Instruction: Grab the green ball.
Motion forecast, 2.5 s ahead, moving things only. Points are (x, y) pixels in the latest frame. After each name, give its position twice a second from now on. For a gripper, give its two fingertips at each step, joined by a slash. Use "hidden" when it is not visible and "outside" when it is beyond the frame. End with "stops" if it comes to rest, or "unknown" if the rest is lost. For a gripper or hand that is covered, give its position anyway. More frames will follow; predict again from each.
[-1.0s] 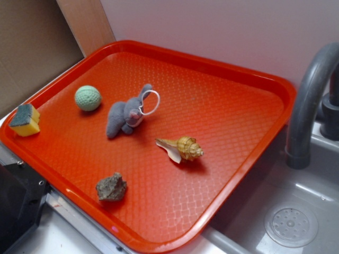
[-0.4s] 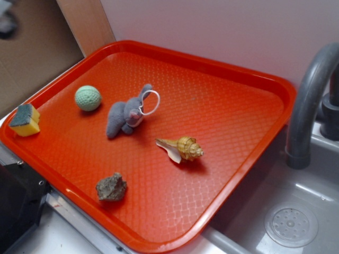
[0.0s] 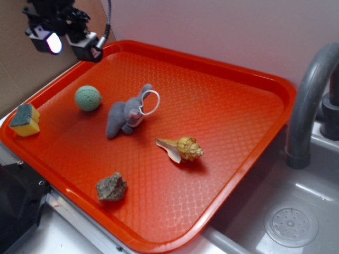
green dimpled ball: (88, 98) (90, 103) (93, 107) (90, 110) (89, 111) (82, 96)
robot's right gripper: (60, 44)/(93, 49) (62, 71)/(92, 78) (79, 89)/(106, 96) (82, 106)/(107, 116) (88, 108)/(106, 115) (83, 106)/(98, 112)

